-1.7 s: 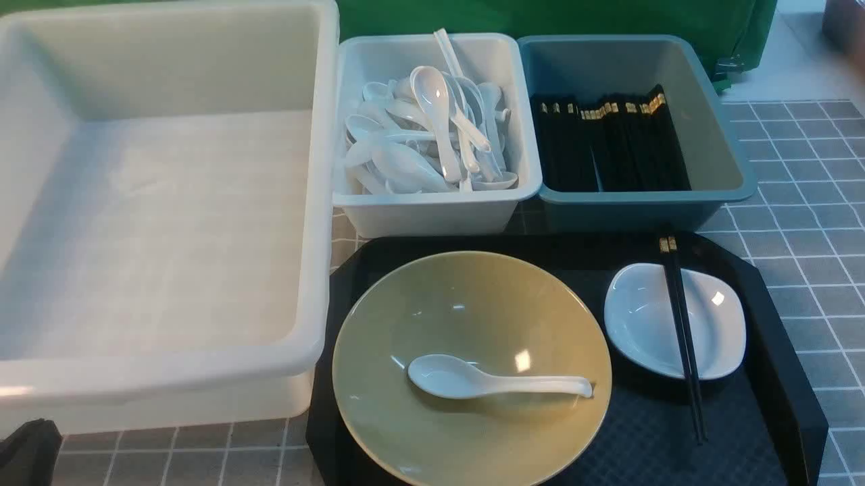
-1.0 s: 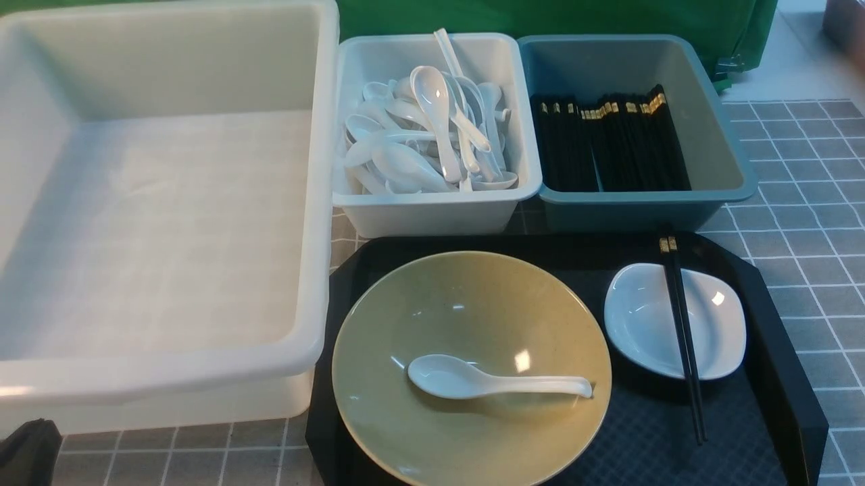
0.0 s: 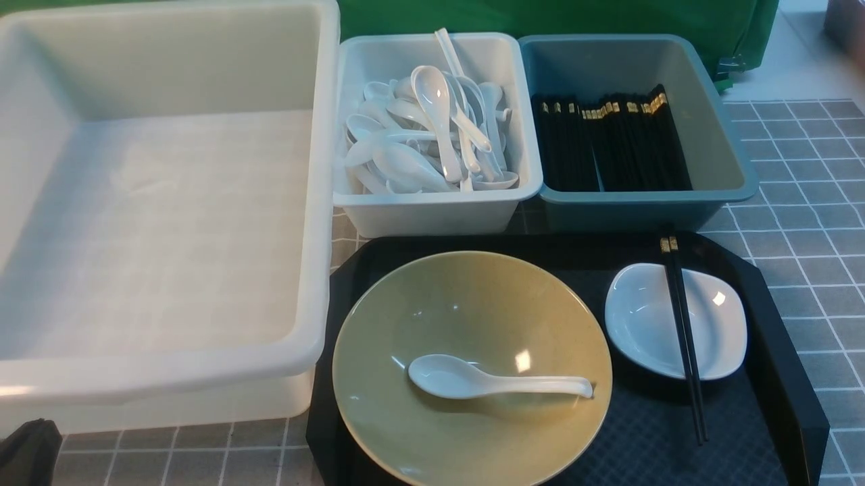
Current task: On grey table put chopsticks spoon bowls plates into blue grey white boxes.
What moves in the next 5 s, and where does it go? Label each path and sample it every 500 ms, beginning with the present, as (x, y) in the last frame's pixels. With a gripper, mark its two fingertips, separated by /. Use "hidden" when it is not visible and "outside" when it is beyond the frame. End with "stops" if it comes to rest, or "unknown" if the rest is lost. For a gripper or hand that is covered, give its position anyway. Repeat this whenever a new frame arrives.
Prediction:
robot's left gripper: (43, 436)/(43, 436) (36, 436)/(36, 436) (34, 383)/(34, 383) (40, 366)/(40, 366) outside (134, 309)/(134, 309) (399, 330)/(399, 330) (437, 305)/(437, 305) (494, 219)/(494, 219) (475, 215)/(475, 215) (481, 204)/(481, 204)
robot's right gripper: outside outside outside outside outside (795, 340)/(800, 336) (667, 323)/(710, 307) (657, 325)/(706, 318) (656, 329)/(691, 324) (663, 334)/(682, 333) (666, 320)/(685, 315)

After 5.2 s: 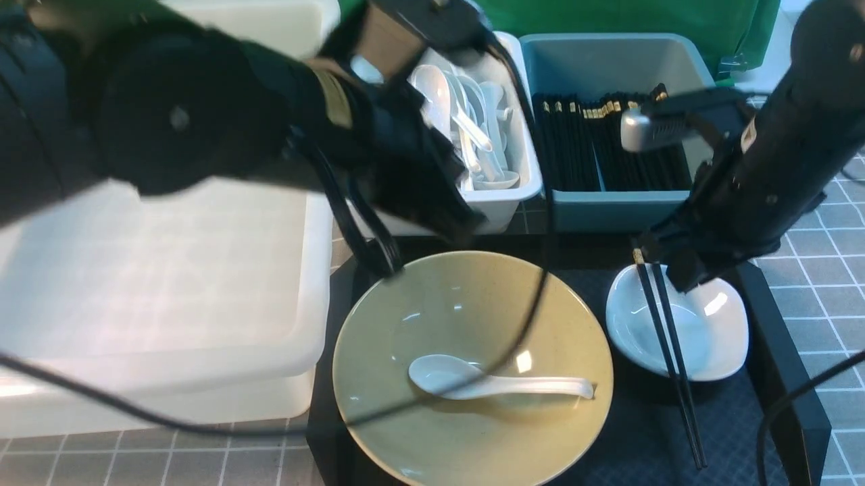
black chopsticks with gold ends: (670, 354) (670, 354) (672, 355) (690, 335) (676, 201) (654, 79) (654, 104) (657, 140) (657, 144) (657, 149) hidden
robot's left gripper: (449, 171)/(449, 171) (430, 165)/(430, 165) (435, 168)/(435, 168) (437, 171)/(437, 171) (468, 176)/(468, 176) (504, 66)/(504, 66) (445, 35)/(445, 35) (321, 45)/(321, 45) (201, 228)/(201, 228) (265, 236)/(265, 236) (288, 239)/(288, 239)
robot's right gripper: (675, 283)/(694, 277) (655, 326)/(693, 317) (632, 338)/(672, 331) (652, 335)/(666, 332) (645, 193)/(659, 189) (631, 15)/(644, 14) (617, 112)/(632, 113) (596, 9)/(634, 6) (502, 209)/(531, 182) (475, 350)/(487, 307) (487, 389)/(497, 350)

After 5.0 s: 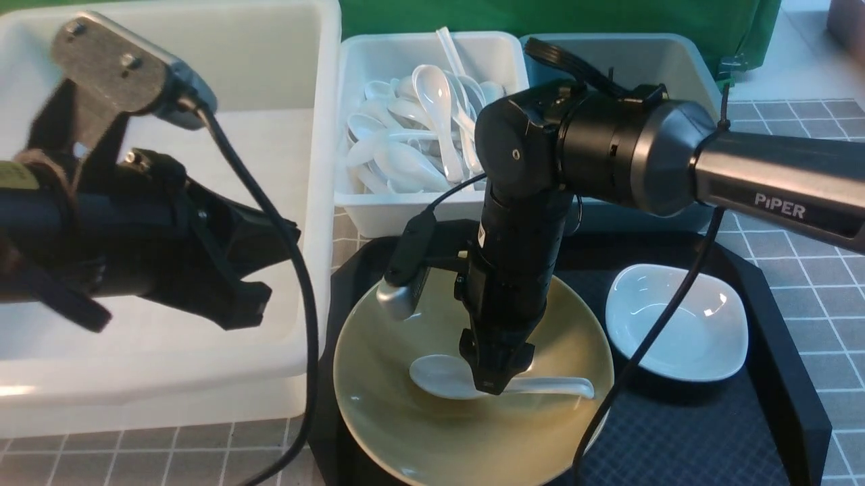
white soup spoon: (489, 379) (489, 379) (489, 379) (477, 347) (460, 228) (447, 37) (479, 85) (499, 113) stops
large yellow bowl: (472, 370) (472, 375) (472, 374) (473, 372) (473, 371) (472, 370) (472, 370) (472, 370) (471, 342) (471, 272) (223, 117)
robot's left gripper: (288, 239)/(288, 239) (303, 257)/(303, 257) (303, 256)/(303, 256) (301, 252)/(301, 252) (298, 210)/(298, 210) (346, 176)/(346, 176) (355, 136)/(366, 141) (414, 191)/(450, 221) (442, 258)/(472, 286) (469, 255)/(470, 256) outside
robot's right gripper: (487, 389)/(497, 350) (485, 388)/(499, 350) (496, 395)/(519, 343) (524, 407)/(528, 391) (485, 230)/(493, 217) (454, 73)/(467, 68) (466, 61)/(517, 40) (544, 138)/(556, 129) (661, 303)/(664, 300) (656, 282)/(659, 279) (582, 191)/(586, 187)

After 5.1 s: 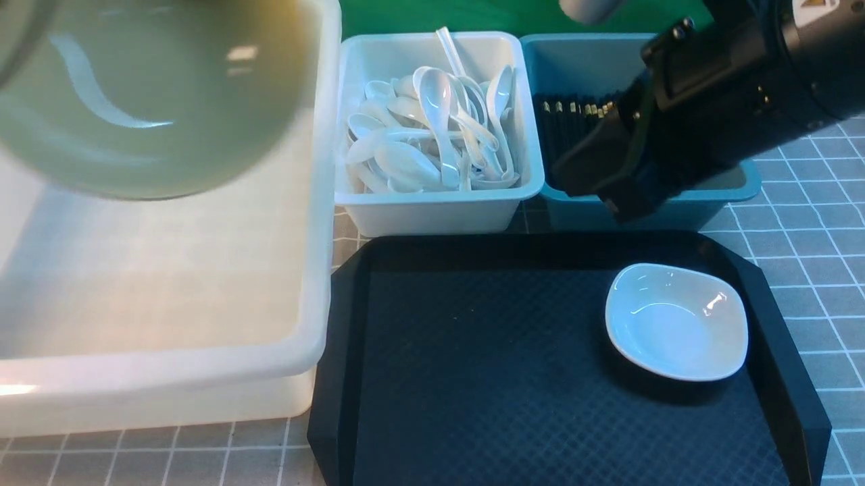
large yellow bowl: (141, 74) (70, 213) (49, 244) (71, 245) (82, 244) (79, 239) stops
small white dish: (676, 321) (676, 321) (676, 321) (676, 321) (676, 321) (676, 321) (676, 322) (675, 323) (683, 328) (576, 268) (390, 162)
robot's left gripper: outside outside outside outside outside outside/(33, 140) (474, 223)/(525, 250) (584, 264)/(628, 289) (645, 294)/(659, 301) (559, 103)/(560, 104) (203, 6)/(205, 6)
robot's right gripper: (566, 179)/(569, 176) (550, 150)/(554, 146) (537, 181)/(541, 177) (539, 185)/(542, 181) (540, 189)/(544, 185) (564, 188)/(569, 183) (789, 215)/(797, 208) outside outside (743, 262)/(751, 254) (432, 253)/(435, 247)

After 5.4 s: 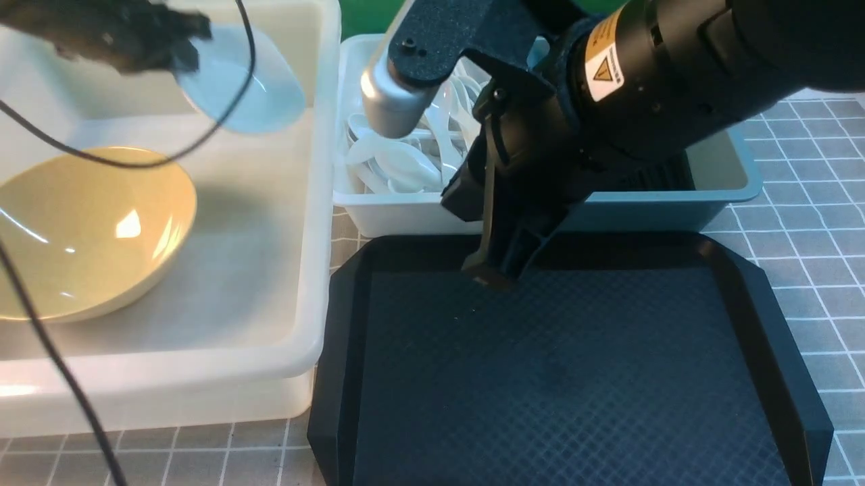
small white dish: (241, 78) (257, 133) (251, 150) stops
robot's left gripper: (197, 60)/(198, 60) (226, 132)/(246, 135) (148, 31)/(208, 42) (2, 60)/(4, 61) outside outside stops
robot's right gripper: (458, 206)/(461, 200) (520, 153)/(524, 147) (524, 151)/(528, 146) (553, 116)/(558, 111) (596, 137)/(601, 129) (662, 126)/(670, 117) (614, 165)/(622, 156) (692, 122)/(696, 119) outside outside outside

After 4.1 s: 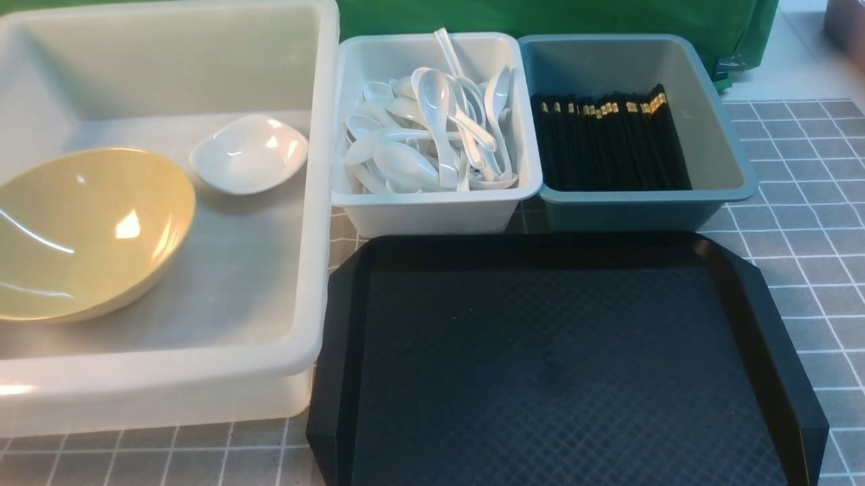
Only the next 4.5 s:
robot's left gripper: outside outside outside outside (11, 395)/(11, 395) (45, 436)/(45, 436) stops

